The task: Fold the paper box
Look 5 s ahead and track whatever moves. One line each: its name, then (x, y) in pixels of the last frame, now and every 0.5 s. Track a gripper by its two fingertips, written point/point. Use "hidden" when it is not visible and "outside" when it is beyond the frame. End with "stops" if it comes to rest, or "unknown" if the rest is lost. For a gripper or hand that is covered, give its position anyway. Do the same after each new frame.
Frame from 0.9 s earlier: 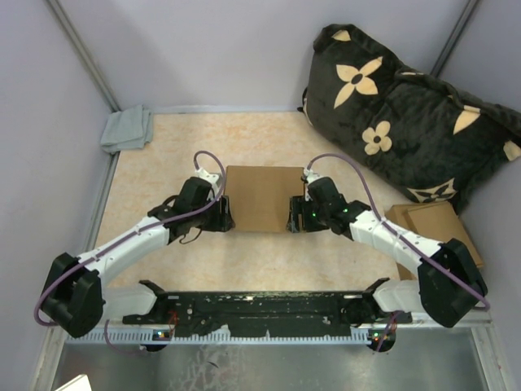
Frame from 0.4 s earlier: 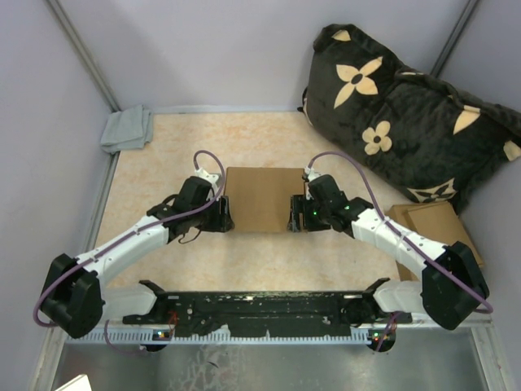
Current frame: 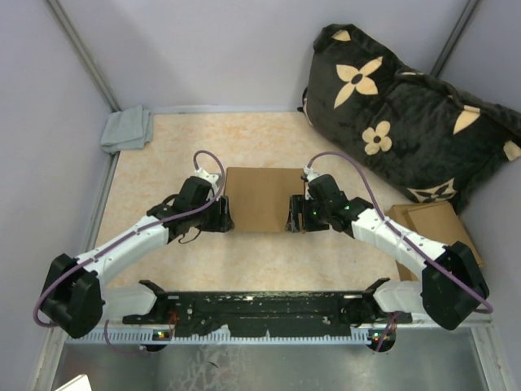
robot's left gripper: (220, 225)/(234, 226) (221, 225)/(234, 226) (222, 227)/(235, 228) (224, 228)/(235, 229) (224, 228)/(236, 229) (224, 228)/(236, 229) (224, 228)/(236, 229) (225, 230)/(236, 230) (219, 226)/(226, 226) (226, 199)/(234, 198) (243, 187)/(251, 187)
robot's right gripper: (287, 228)/(305, 226) (287, 227)/(304, 226) (287, 227)/(305, 225) (289, 227)/(306, 226) (292, 227)/(310, 226) (291, 229)/(308, 227) (291, 228)/(308, 226) (291, 229)/(307, 228) (294, 233)/(313, 231) (282, 229)/(282, 229) (246, 236)/(246, 236)

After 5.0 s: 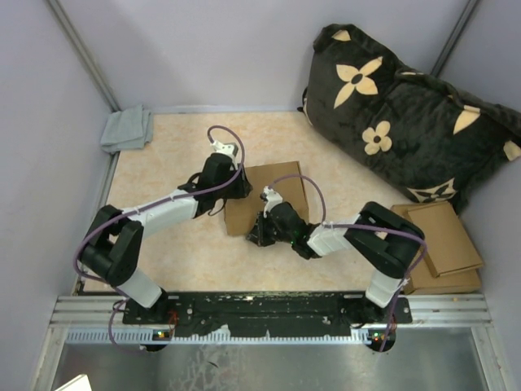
brown cardboard box: (265, 199) (270, 194) (268, 197) (267, 199) (269, 198) (270, 199) (268, 205) (267, 207) (266, 206) (269, 209) (274, 215)
robot's left gripper: (243, 187)/(251, 187) (251, 190)/(256, 190) (248, 196)/(255, 196) (260, 185)/(270, 185) (279, 192)/(288, 193) (276, 192)/(283, 193) (274, 202)/(282, 204) (236, 202)/(251, 204) (219, 236)/(233, 233) (221, 237)/(237, 235) (215, 230)/(231, 229)
robot's right gripper: (246, 236)/(246, 236) (242, 221)/(242, 221) (250, 222)/(250, 222) (296, 235)/(296, 235) (304, 228)/(304, 228) (299, 214)/(299, 214) (292, 220)/(292, 220) (305, 199)/(328, 202) (297, 191)/(315, 193) (300, 202)/(313, 203) (303, 222)/(317, 224)

